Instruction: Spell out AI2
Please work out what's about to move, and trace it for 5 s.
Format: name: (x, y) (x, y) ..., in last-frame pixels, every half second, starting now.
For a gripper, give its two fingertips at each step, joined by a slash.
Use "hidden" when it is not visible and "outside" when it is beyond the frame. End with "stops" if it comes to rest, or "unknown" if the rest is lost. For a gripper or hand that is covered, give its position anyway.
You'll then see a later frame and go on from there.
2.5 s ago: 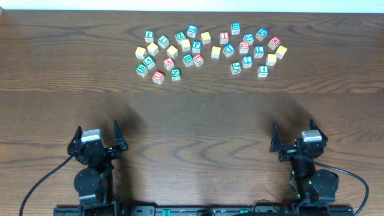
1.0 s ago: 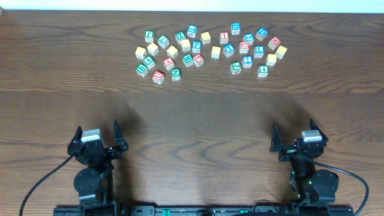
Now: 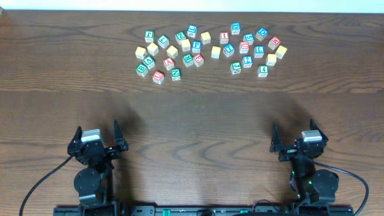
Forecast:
robot's left gripper: (82, 127)/(115, 121) (82, 127)/(115, 121) (82, 127)/(115, 121) (82, 127)/(115, 121) (82, 127)/(115, 121) (84, 129)/(116, 122) (76, 111)/(109, 104) (78, 81)/(112, 78) (89, 51)/(122, 48) (122, 33)/(152, 35) (130, 39)/(159, 40)
robot's right gripper: (275, 123)/(308, 120) (275, 123)/(308, 120) (275, 123)/(308, 120) (275, 123)/(308, 120) (275, 123)/(308, 120) (275, 123)/(309, 120) (279, 119)/(315, 115) (285, 96)/(324, 90) (280, 59)/(315, 52) (274, 51)/(305, 45) (269, 49)/(299, 44)

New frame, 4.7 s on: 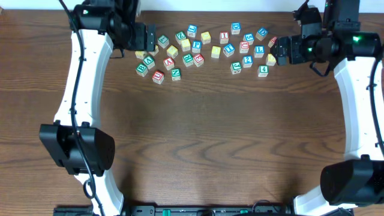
robot's left gripper: (126, 42)/(155, 43) (135, 35)/(165, 33) (141, 48)/(168, 39) (146, 48)/(173, 38) (149, 43)/(175, 33) (151, 45)/(175, 35) (155, 55)/(173, 48) (158, 56)/(175, 51) (160, 55)/(173, 51) (164, 62)/(176, 58) (166, 61)/(173, 59)

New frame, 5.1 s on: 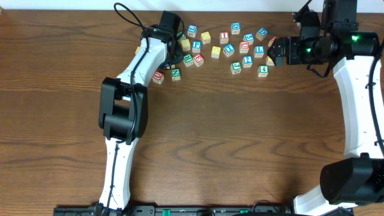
red letter A block: (169, 64) (169, 64) (170, 61) (184, 90) (185, 98) stops
robot's left gripper: (166, 61)/(172, 59) (165, 61)/(171, 59) (167, 56)/(175, 56) (182, 83)/(189, 84) (183, 94)/(190, 95) (183, 97)/(190, 97) (180, 97)/(191, 96) (181, 97)/(190, 97) (182, 96)/(190, 97) (182, 95)/(190, 96) (178, 95)/(194, 97)

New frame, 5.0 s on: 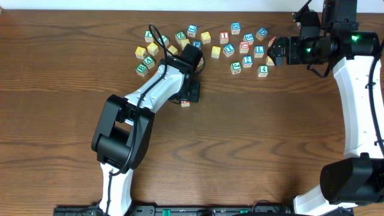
robot's left gripper: (178, 95)/(194, 97) (166, 62)/(184, 63) (131, 55)/(151, 52) (98, 59)/(117, 53) (98, 63)/(117, 58) stops
robot's right gripper: (269, 52)/(298, 51) (268, 52)/(298, 51) (244, 51)/(273, 48) (232, 10)/(258, 10) (218, 24)/(236, 24) (215, 27)/(231, 27) (215, 28)/(230, 28) (217, 32)/(230, 32) (220, 33)/(228, 33) (222, 33)/(228, 33) (228, 24)/(233, 24)

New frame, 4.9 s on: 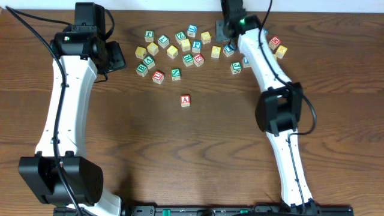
red letter I block: hidden (229, 57) (205, 84) (202, 90) (199, 88) (197, 87) (200, 92) stops
robot's left gripper: (98, 66)/(118, 61) (98, 64)/(118, 59) (98, 62)/(118, 56) (98, 62)/(118, 56) (98, 62)/(118, 56) (98, 61)/(118, 56) (98, 61)/(118, 55) (98, 60)/(117, 54) (98, 59)/(117, 54) (84, 59)/(103, 52) (76, 61)/(95, 53)
robot's right gripper: (226, 28)/(231, 28) (223, 55)/(229, 54) (201, 82)/(206, 81) (198, 88)/(204, 87) (196, 86)/(201, 85) (195, 83)/(201, 81) (197, 90)/(204, 89) (196, 95)/(205, 93) (196, 87)/(205, 85) (183, 95)/(188, 93) (175, 111)/(181, 107)

